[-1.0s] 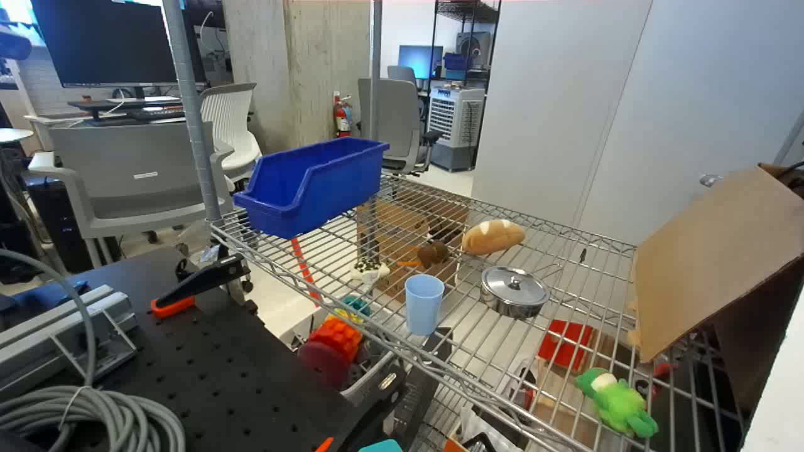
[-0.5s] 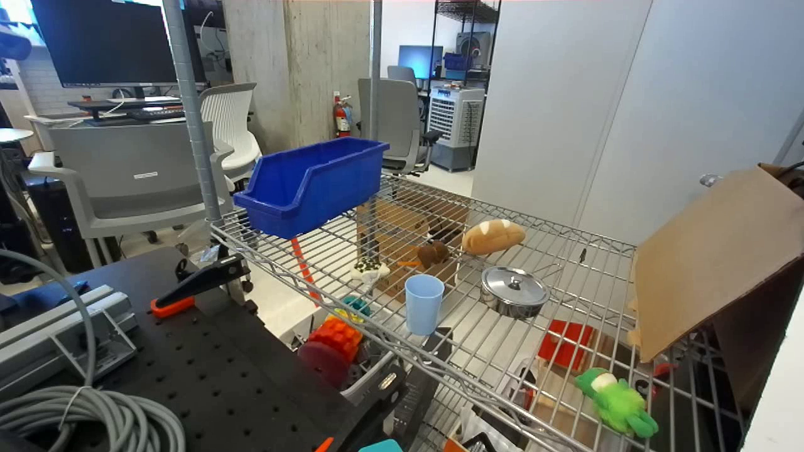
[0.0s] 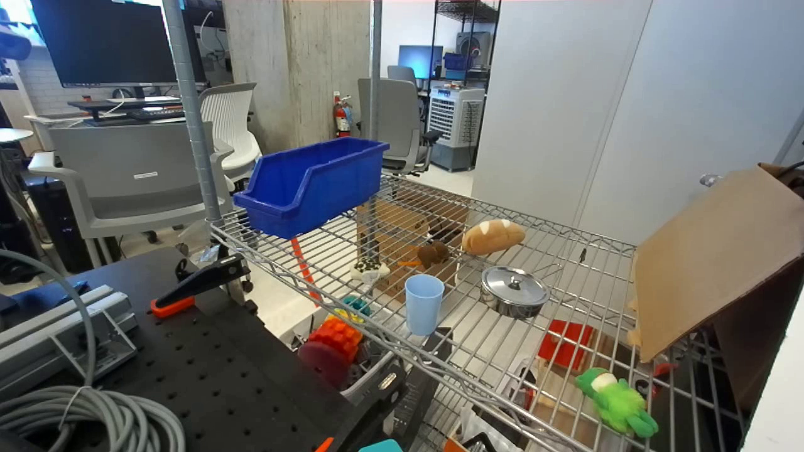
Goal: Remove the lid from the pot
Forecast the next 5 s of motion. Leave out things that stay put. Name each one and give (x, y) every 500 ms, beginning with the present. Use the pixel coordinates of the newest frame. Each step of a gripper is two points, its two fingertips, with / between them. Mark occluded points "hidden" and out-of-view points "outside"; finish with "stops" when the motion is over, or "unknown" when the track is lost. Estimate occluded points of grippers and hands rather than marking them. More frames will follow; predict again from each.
silver pot lid: (514, 285) (514, 285) (514, 285) (514, 285) (514, 285) (514, 285) (516, 285) (518, 284) (518, 277) (515, 326) (513, 369)
gripper: outside (559, 91)/(481, 89) (556, 199)/(506, 181) (534, 257)/(496, 236) (540, 275)/(503, 253) (531, 286)/(497, 261) (524, 289)/(505, 274) (524, 284)/(516, 279) (526, 271)/(517, 264) (522, 324)/(513, 315) (516, 377)/(506, 365)

